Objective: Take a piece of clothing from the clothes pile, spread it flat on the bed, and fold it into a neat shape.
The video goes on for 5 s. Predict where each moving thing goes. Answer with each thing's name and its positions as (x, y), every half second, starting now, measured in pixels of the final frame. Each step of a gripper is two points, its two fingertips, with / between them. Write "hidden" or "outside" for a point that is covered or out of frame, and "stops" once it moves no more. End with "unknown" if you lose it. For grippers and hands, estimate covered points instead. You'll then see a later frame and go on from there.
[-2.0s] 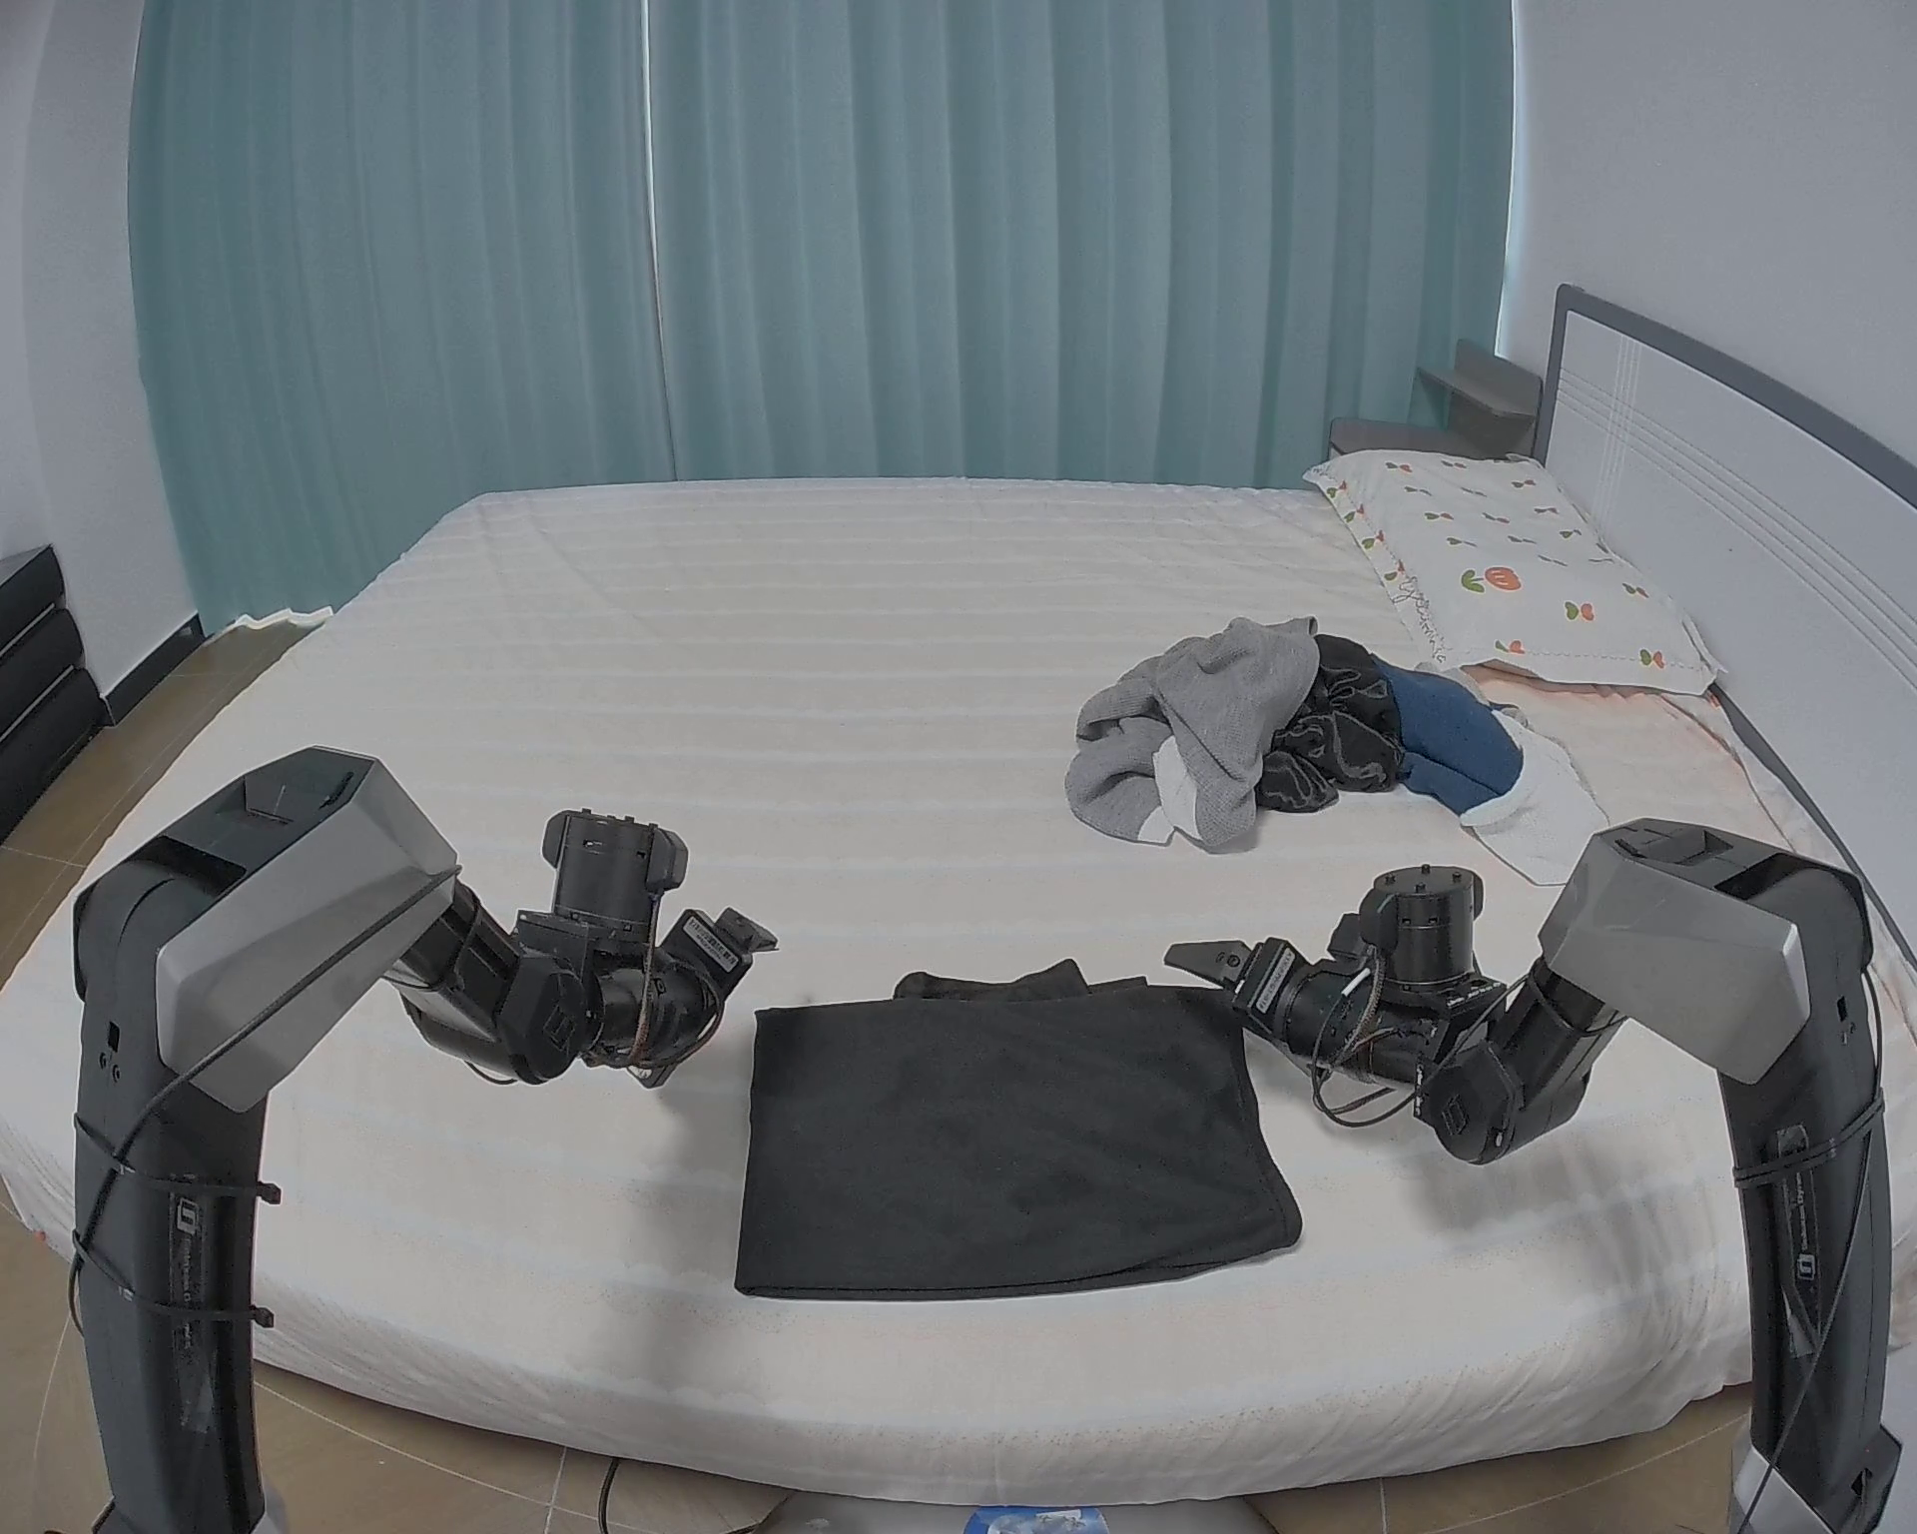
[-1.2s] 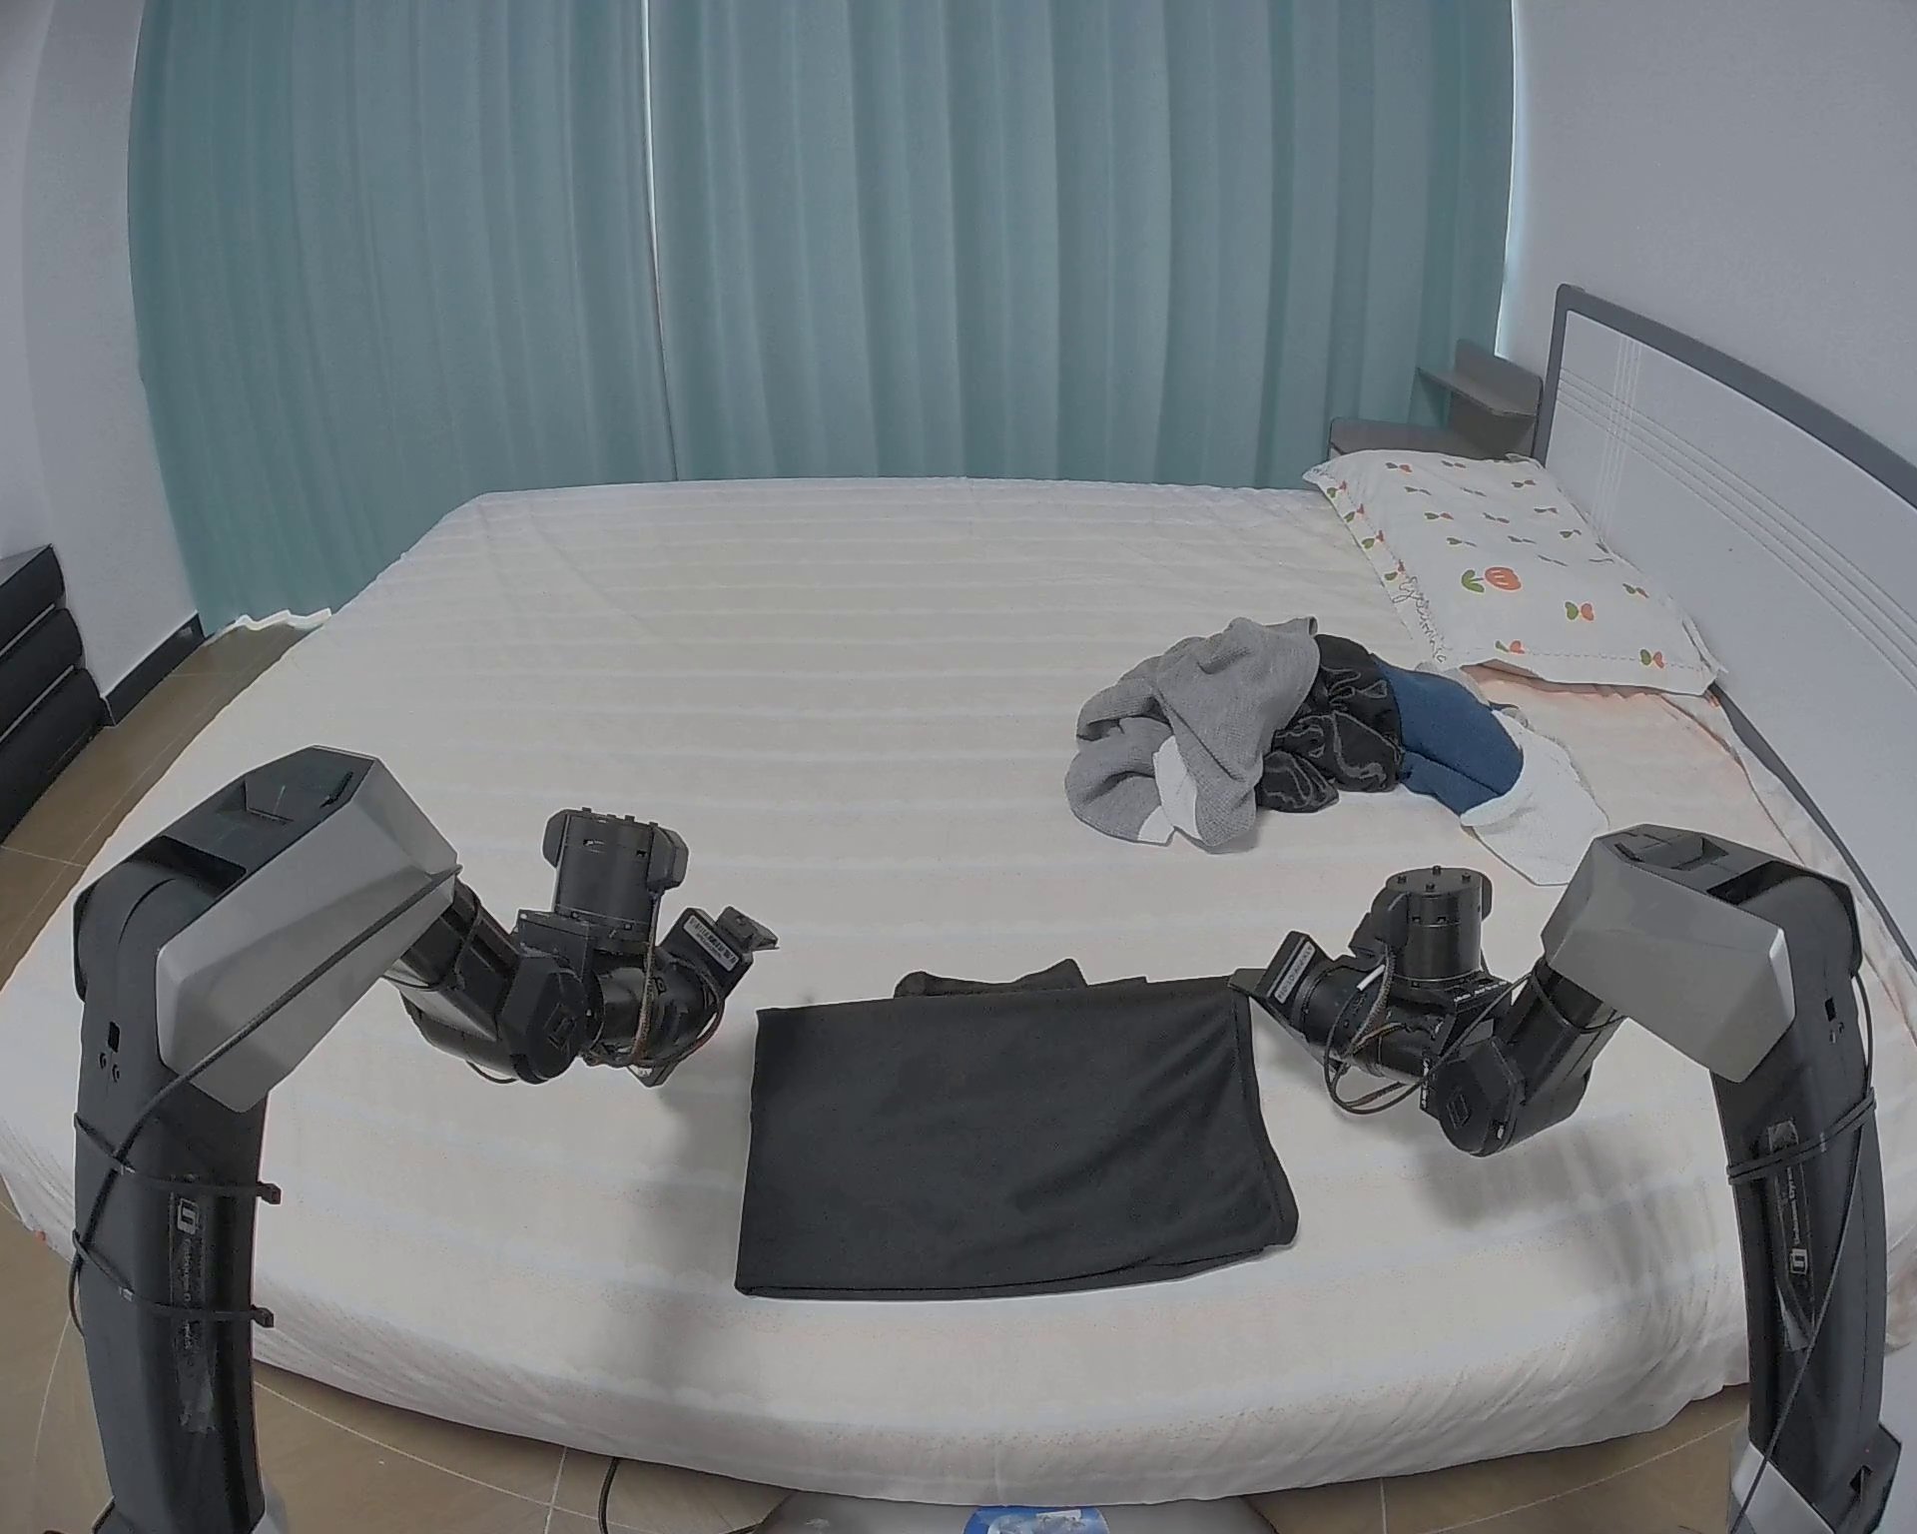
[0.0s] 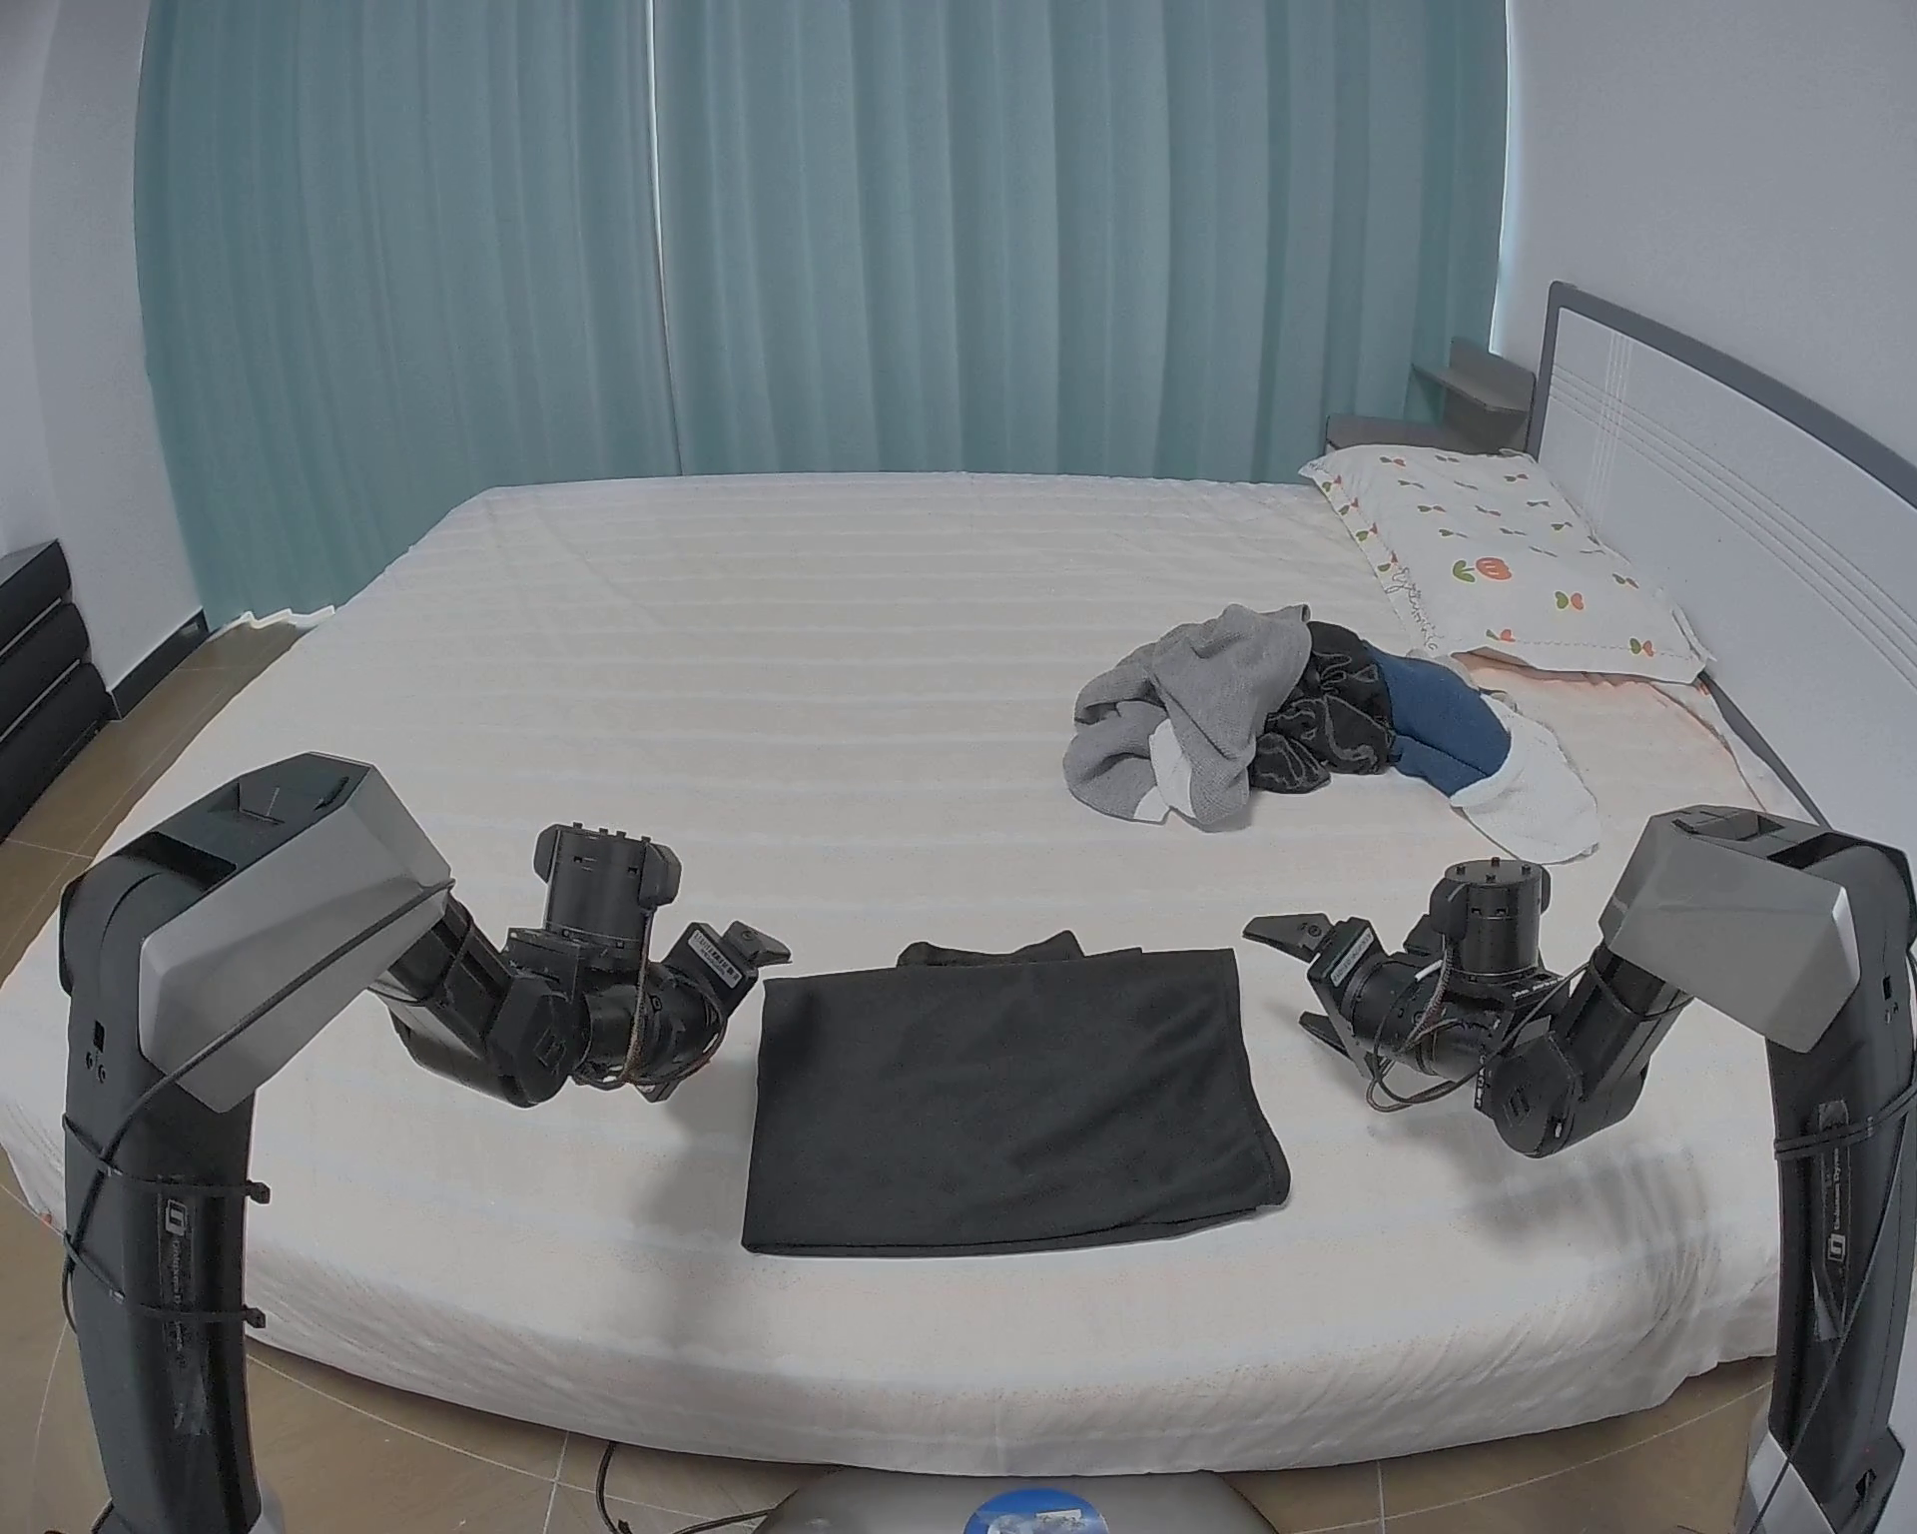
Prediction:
robot's left gripper: (705, 1057)/(784, 959) (712, 1087)/(810, 1028) (741, 1103)/(844, 1056) (787, 1072)/(793, 1069) (776, 1075)/(782, 1071) (767, 1068)/(773, 1064) stops

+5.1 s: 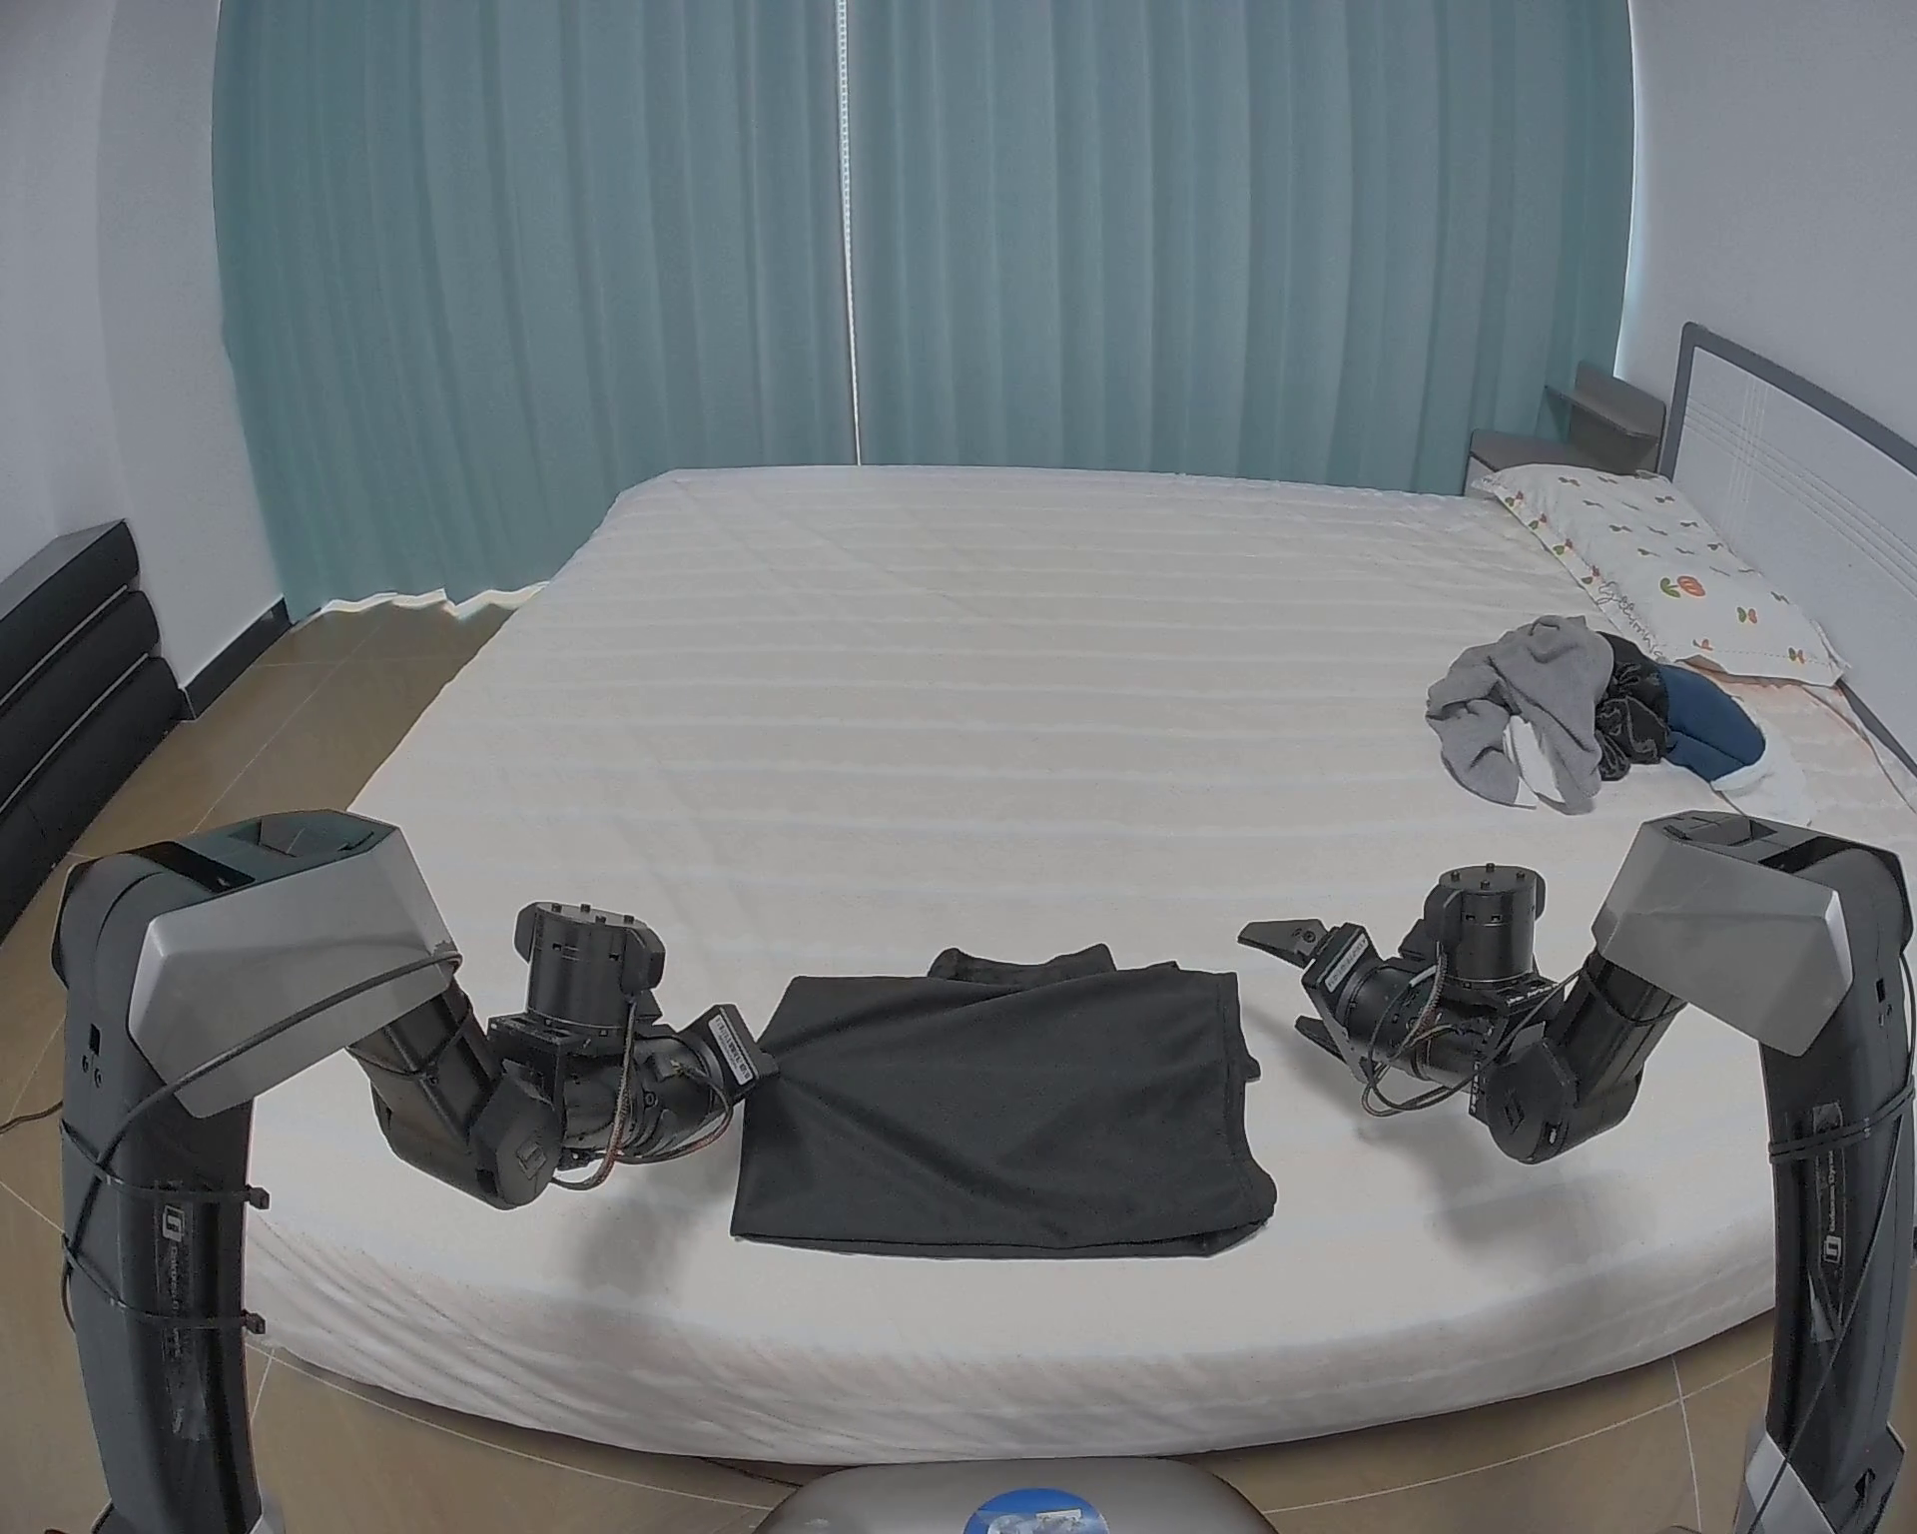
robot's left gripper: (758, 1070)/(764, 1065) (765, 1075)/(770, 1071) (735, 1103)/(807, 1050) (724, 1107)/(818, 1035) (713, 1095)/(799, 1011) (627, 997)/(714, 896) (470, 880)/(564, 756) (202, 894)/(290, 785) (12, 1017)/(72, 967) outside outside
robot's right gripper: (1251, 922)/(1303, 1008) (1251, 920)/(1303, 1007) (1250, 923)/(1303, 1009) (1251, 925)/(1303, 1012) (1248, 915)/(1302, 1003) (1307, 873)/(1380, 956) (1452, 798)/(1536, 879) (1683, 886)/(1754, 929) (1800, 1146)/(1870, 1111) (1888, 1231)/outside (1886, 1306)/outside

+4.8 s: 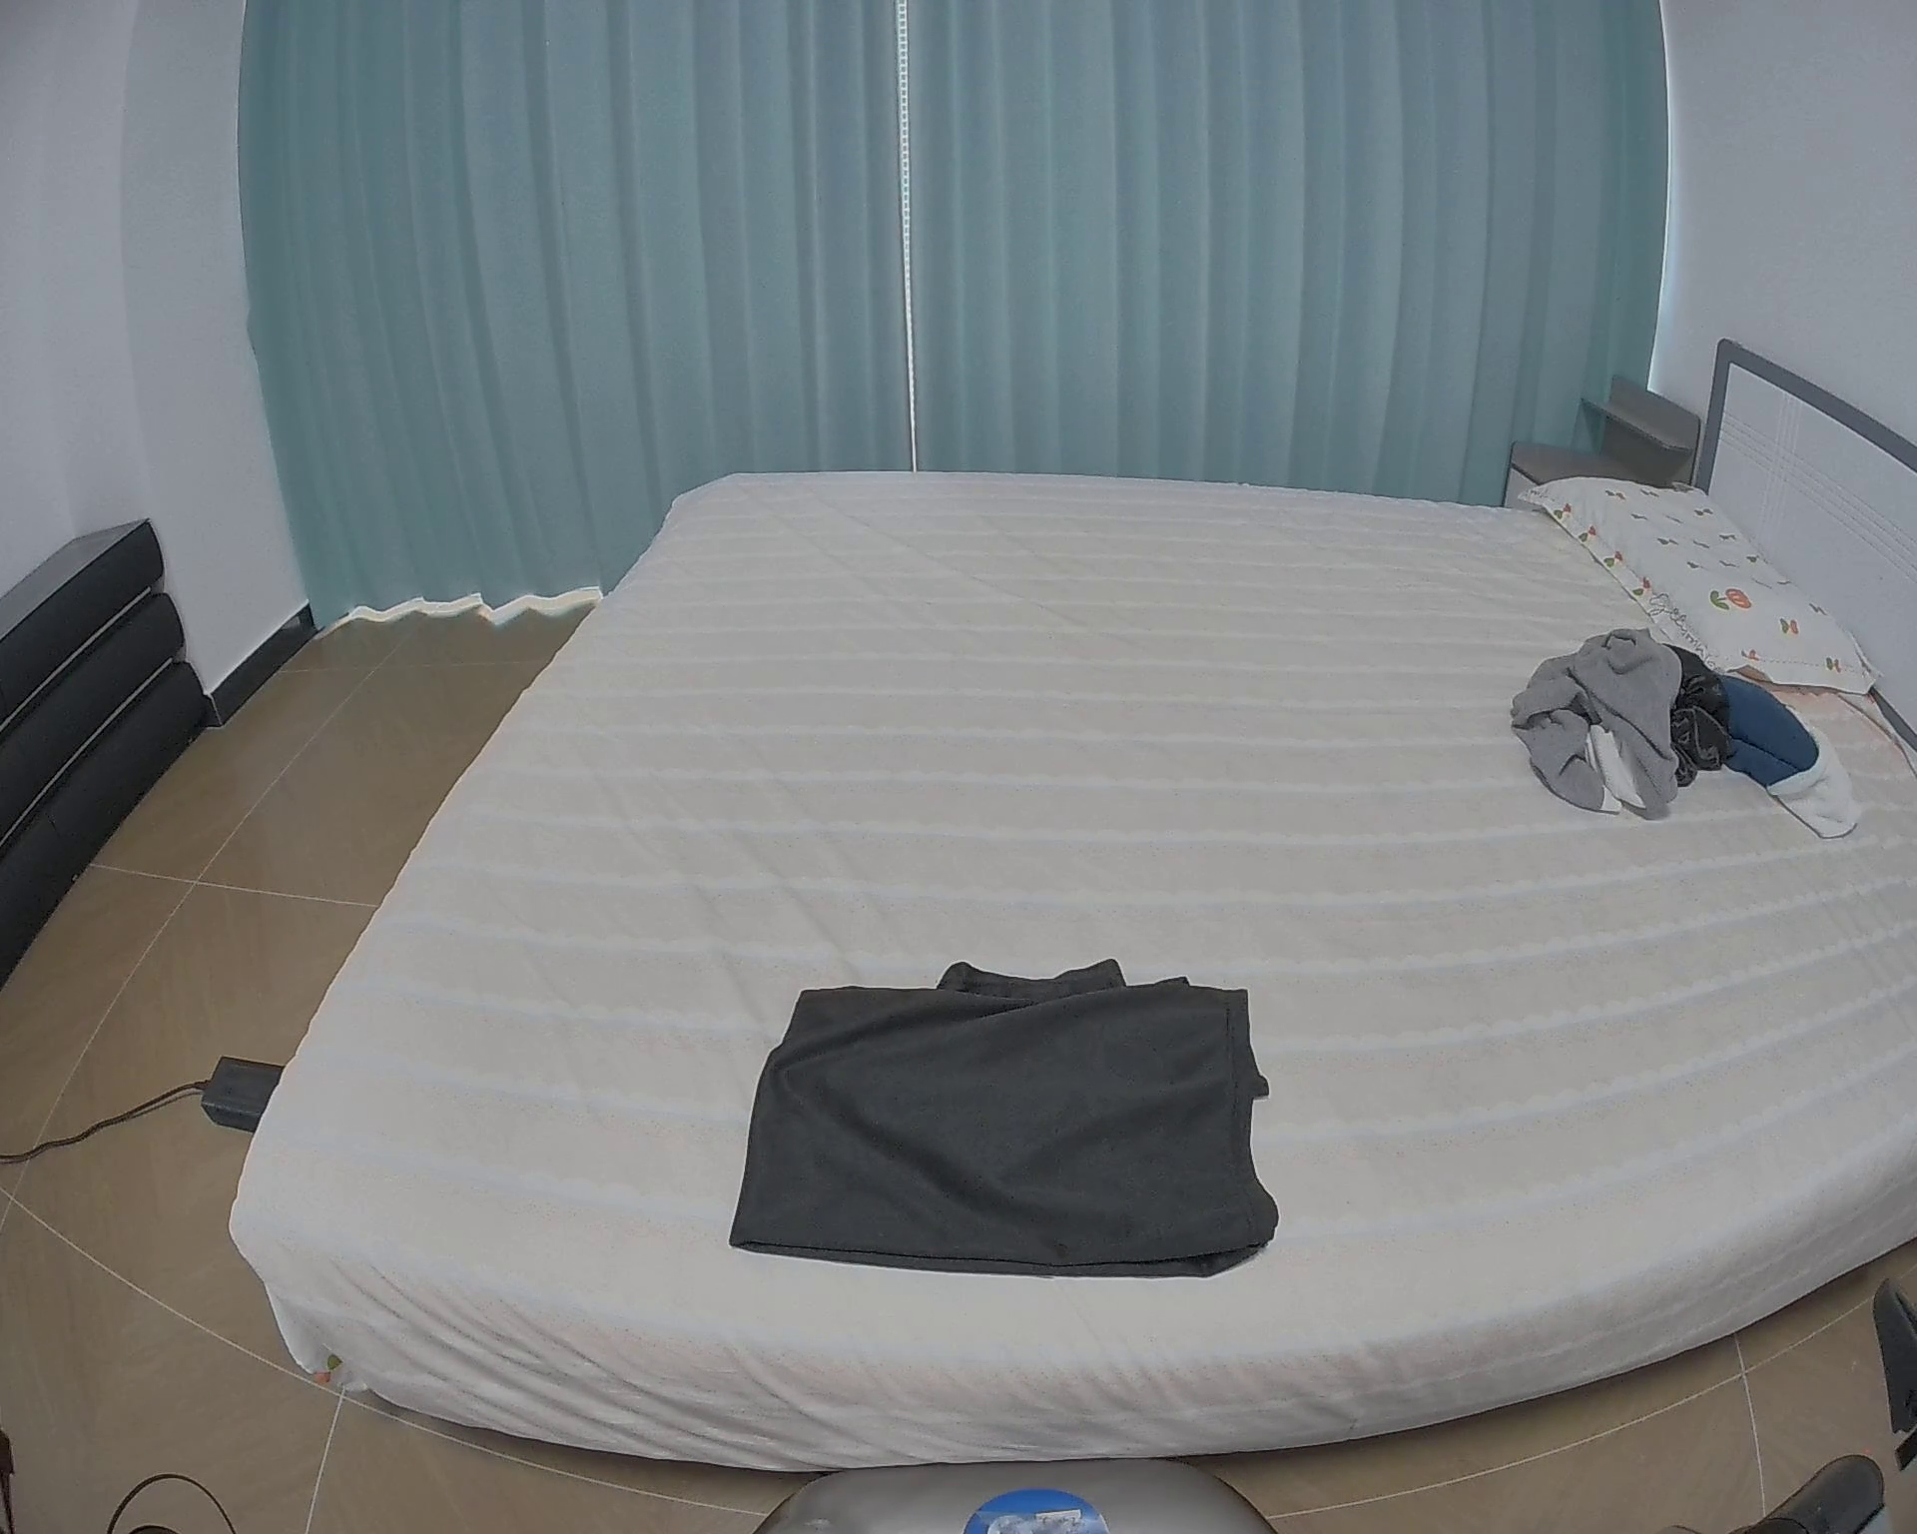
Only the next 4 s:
robot's left gripper: outside outside (2, 1214)/(120, 1262) (67, 1253)/(199, 1326) (90, 1276)/(224, 1348) (91, 1277)/(226, 1350) (91, 1277)/(227, 1350) (101, 1279)/(239, 1361) unknown
robot's right gripper: (1895, 1274)/outside (1915, 1259)/outside (1902, 1192)/outside (1853, 1237)/outside (1822, 1266)/outside (1806, 1283)/(1905, 1222) stops

